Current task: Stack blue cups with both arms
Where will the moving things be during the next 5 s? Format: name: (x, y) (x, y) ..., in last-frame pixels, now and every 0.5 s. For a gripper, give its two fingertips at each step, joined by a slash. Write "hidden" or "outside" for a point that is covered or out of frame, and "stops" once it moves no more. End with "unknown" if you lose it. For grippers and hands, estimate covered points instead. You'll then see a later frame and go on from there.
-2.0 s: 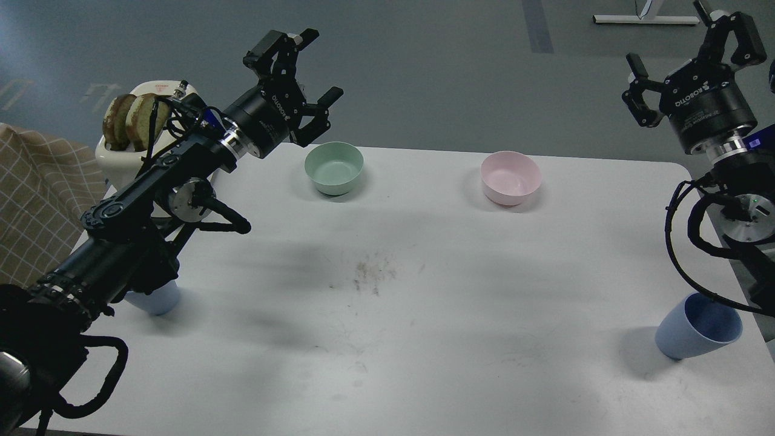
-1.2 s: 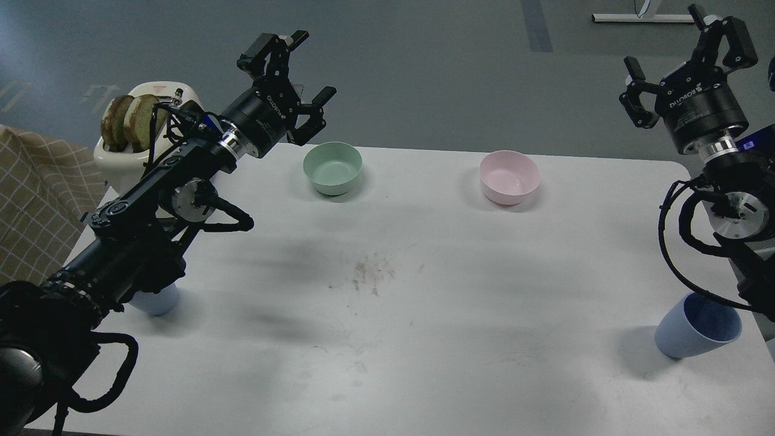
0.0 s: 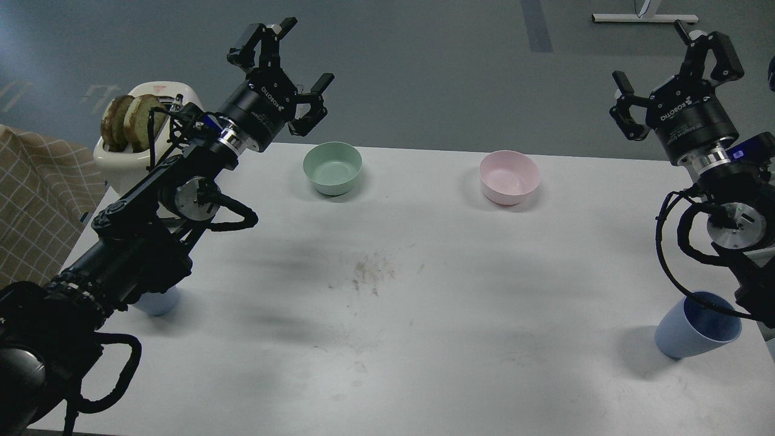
robot's left gripper: (293, 22)/(329, 73) (299, 22)/(334, 73) (309, 24)/(341, 76) (312, 24)/(344, 76) (316, 22)/(346, 75) (304, 13)/(318, 67) (250, 91)/(226, 102) (146, 200)/(105, 189) (126, 254)/(83, 244) (128, 266)/(88, 258) (114, 268)/(114, 268)

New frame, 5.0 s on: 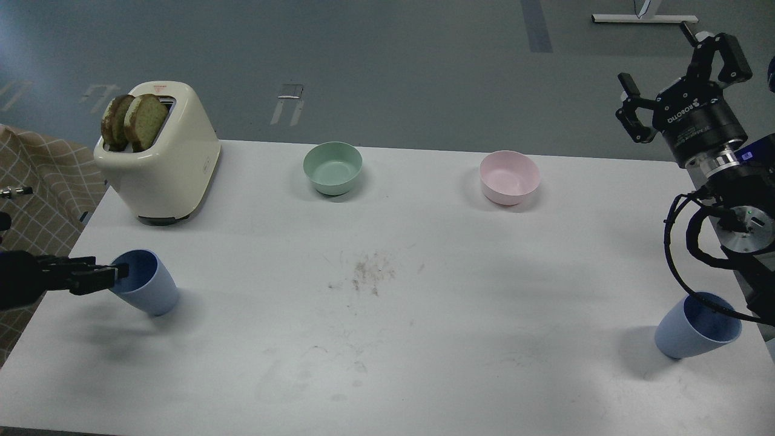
blue cup: (144, 283) (138, 278) (218, 264) (317, 253) (411, 243) (412, 260) (411, 269) stops
robot's left gripper: (114, 268)/(114, 268) (114, 265)/(114, 265) (184, 177)/(184, 177) (352, 202)/(352, 202) (410, 223)/(410, 223) (411, 238)/(411, 238) (413, 260)/(401, 230) (428, 220)/(404, 183) outside/(373, 26) outside/(354, 27) outside/(368, 40)
robot's right gripper: (685, 24)/(626, 71) (685, 27)/(626, 74) outside/(626, 12) outside outside outside outside outside outside/(641, 13) (707, 159)/(745, 172) (745, 283)/outside

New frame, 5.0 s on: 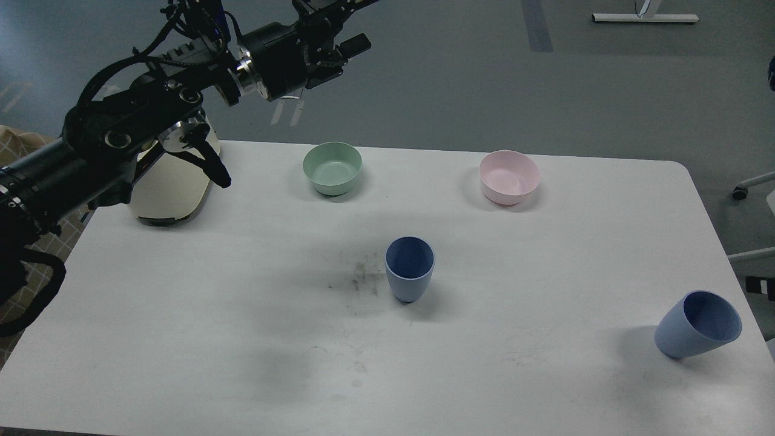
blue cup: (697, 325) (697, 325) (695, 325) (691, 323) (664, 274) (590, 184) (485, 202) (437, 223) (423, 234) (416, 240) (411, 247)
robot's left gripper: outside/(368, 40) (382, 5)/(373, 51) stops
robot's right gripper: (745, 283)/outside (732, 304)/outside (703, 320)/(733, 317) (710, 324)/(710, 324) (701, 260)/(701, 260) (597, 170)/(597, 170) (484, 185)/(484, 185) (433, 207)/(433, 207) (429, 218)/(429, 218) (424, 219)/(424, 219) (426, 225)/(432, 217)

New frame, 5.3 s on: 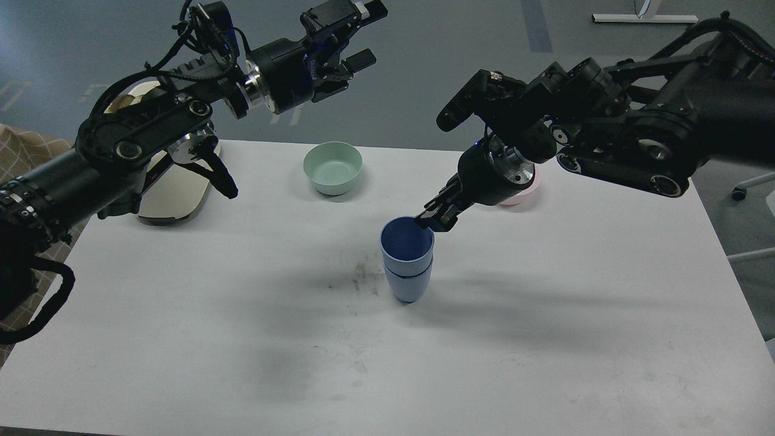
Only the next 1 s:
robot's left gripper: (381, 9)/(372, 54) outside/(362, 35) outside/(324, 32)
robot's right gripper: (417, 228)/(434, 208) (442, 117)/(481, 98) outside/(574, 5)

